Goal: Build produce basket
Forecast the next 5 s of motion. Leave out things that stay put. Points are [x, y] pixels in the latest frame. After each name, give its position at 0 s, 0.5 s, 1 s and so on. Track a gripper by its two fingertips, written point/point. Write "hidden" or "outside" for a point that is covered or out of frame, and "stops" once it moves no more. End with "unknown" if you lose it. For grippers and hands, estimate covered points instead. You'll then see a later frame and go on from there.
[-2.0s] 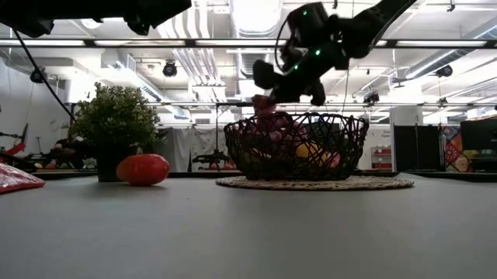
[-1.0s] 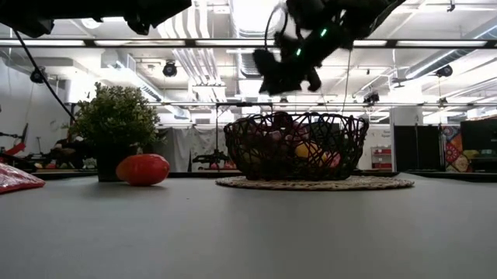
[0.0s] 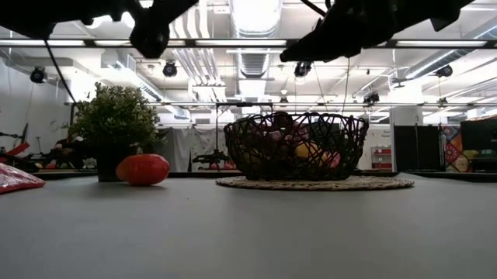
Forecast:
robot's left gripper: outside [167, 97]/[169, 66] [43, 87]/[50, 39] outside outside outside outside outside outside [138, 27]/[136, 7] [198, 8]/outside
robot's right gripper: [283, 56]/[281, 58] [287, 65]/[285, 66] [291, 73]/[288, 73] [291, 72]/[288, 73] [290, 70]/[287, 71] [288, 67]/[286, 69] [289, 66]/[286, 68] [289, 66]/[286, 68] [289, 66]/[287, 68] [284, 40]/[280, 45] [245, 6]/[241, 28]

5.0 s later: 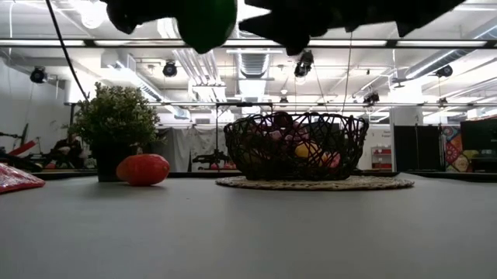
green lime: [206, 18] [223, 17] [225, 13] [235, 20] [275, 58] [317, 104] [329, 125] [331, 135] [331, 140] stops
robot's left gripper: [198, 8]/outside [213, 7]/outside [213, 10]/outside outside [183, 2]/outside [182, 1]/outside outside outside [183, 1]/outside [200, 29]/outside [216, 22]/outside
robot's right gripper: [245, 6]/[241, 28] [236, 4]/[236, 25] [236, 9]/[236, 22] [244, 14]/[246, 27] [278, 52]/[284, 57] [322, 105]/[329, 103] [330, 121]/[337, 119] [330, 131]/[338, 128] [324, 121]/[335, 117] [286, 64]/[293, 69] [299, 35]/[286, 39]

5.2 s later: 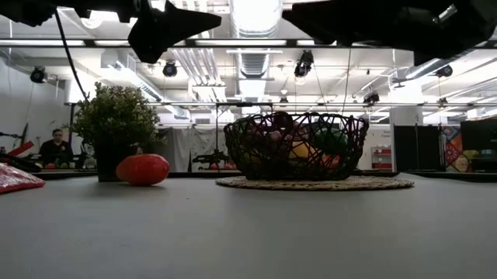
watermelon slice: [6, 178] [6, 178] [6, 178] [6, 178] [6, 178] [9, 178] [15, 179] [22, 180] [30, 175] [38, 169] [91, 140]
robot's left gripper: [217, 18]/outside [216, 27]/outside [216, 31]/outside [136, 125]/[168, 103] outside/[32, 155] outside/[33, 171] outside/[44, 159] outside/[34, 169] [3, 164]/[26, 169] [12, 159]/[27, 162] [69, 130]/[80, 131]
robot's right gripper: [291, 10]/[283, 15] [301, 15]/[292, 19] [303, 22]/[293, 25] [300, 34]/[292, 35] [300, 34]/[291, 35] [300, 34]/[291, 35] [299, 39]/[291, 39] stops

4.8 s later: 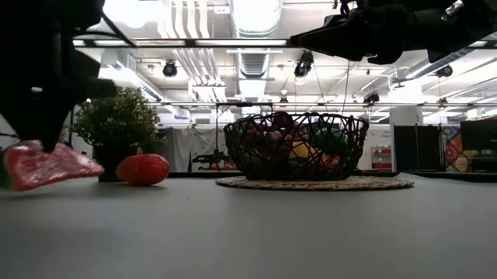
watermelon slice: [43, 166] [163, 102] [235, 27] [238, 111] [197, 152] [172, 164] [179, 163] [179, 162] [171, 162] [205, 120] [245, 75]
robot's left gripper: [34, 143]/[46, 145] [150, 88]/[157, 87] [215, 8]/[223, 6] [245, 6]/[254, 4] [241, 13]/[249, 11] [193, 138]/[198, 137] [194, 107]/[202, 101] [176, 141]/[198, 133] [182, 156]/[199, 150] [212, 124]/[214, 123] [270, 38]/[272, 36]
robot's right gripper: [298, 41]/[291, 41] [295, 29]/[289, 37] outside/[281, 24] [285, 5]/[282, 26] [288, 25]/[285, 38] [290, 49]/[287, 63] [289, 66]/[286, 78] [291, 72]/[288, 83] [292, 75]/[289, 85] [290, 68]/[287, 83] [276, 20]/[264, 48]

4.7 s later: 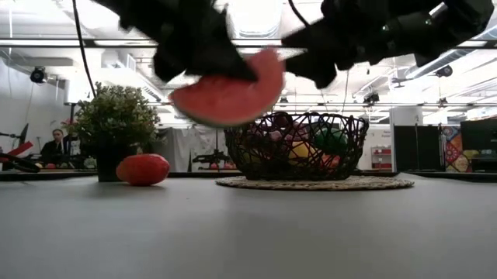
watermelon slice: [231, 91] [254, 64] [268, 62] [279, 65] [291, 69] [302, 91] [314, 117] [317, 131] [314, 135] [312, 141] [310, 148]
robot's left gripper: [250, 75]/[252, 74] [271, 40]/[273, 38] [272, 45]/[274, 43] [261, 41]/[272, 32] [230, 24]/[235, 16] [218, 20]/[220, 14] [207, 27]/[207, 21] [204, 23]/[204, 17] [202, 20]/[201, 13] [201, 22]/[201, 15] [199, 30]/[199, 24]
robot's right gripper: [281, 46]/[276, 67] [275, 24]/[264, 48] [273, 33]/[269, 39] [276, 50]/[273, 56] [282, 55]/[282, 57] [300, 72]/[301, 73] [312, 106]/[313, 108] [303, 112]/[306, 116] [302, 112]/[306, 118] [296, 95]/[301, 103] [294, 52]/[295, 66]

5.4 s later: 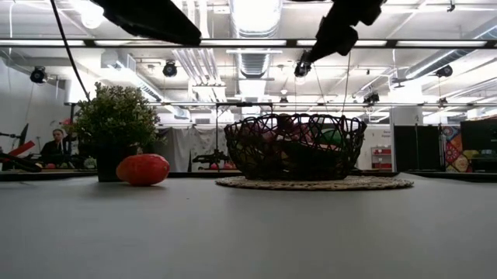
red-orange mango: [143, 170] [143, 170] [143, 170] [143, 170] [144, 169] [145, 169] [139, 168] [150, 143] [173, 102] [200, 62] [225, 40]
robot's left gripper: [197, 41]/[197, 35] [186, 2]/outside outside outside outside outside outside outside outside outside outside
robot's right gripper: [318, 40]/[311, 58] [272, 2]/[269, 26] [198, 20]/[202, 34] [151, 88]/[170, 92] [129, 133]/[156, 128] [142, 155]/[168, 150] [140, 164]/[166, 159] [137, 166]/[151, 164] [149, 125]/[159, 125] [216, 55]/[221, 57] [240, 32]/[244, 37]

